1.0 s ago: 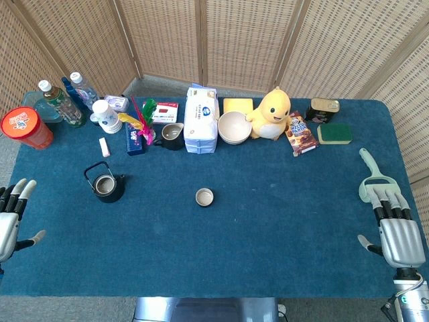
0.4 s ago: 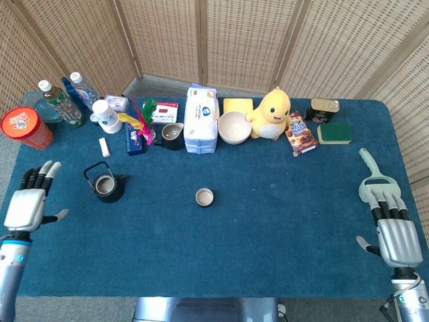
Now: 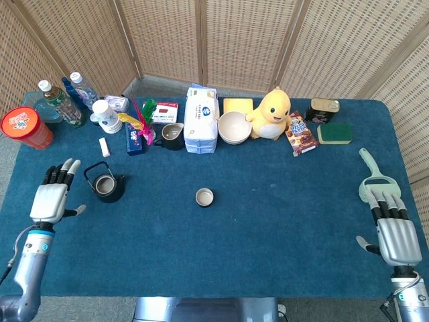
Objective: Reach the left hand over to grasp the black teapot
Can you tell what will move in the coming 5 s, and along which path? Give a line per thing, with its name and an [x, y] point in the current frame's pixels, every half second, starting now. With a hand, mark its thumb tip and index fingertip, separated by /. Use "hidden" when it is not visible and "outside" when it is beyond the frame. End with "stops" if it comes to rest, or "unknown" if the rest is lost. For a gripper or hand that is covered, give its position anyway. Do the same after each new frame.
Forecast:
left hand: [84, 207]/[79, 161] [99, 201]/[93, 157] [95, 193]/[89, 148] [88, 183]/[82, 138] [91, 177]/[87, 131] [99, 172]/[98, 128] [103, 171]/[101, 133] [103, 168]/[100, 143] [101, 169]/[102, 147] [104, 173]/[108, 149] [108, 174]/[113, 150]

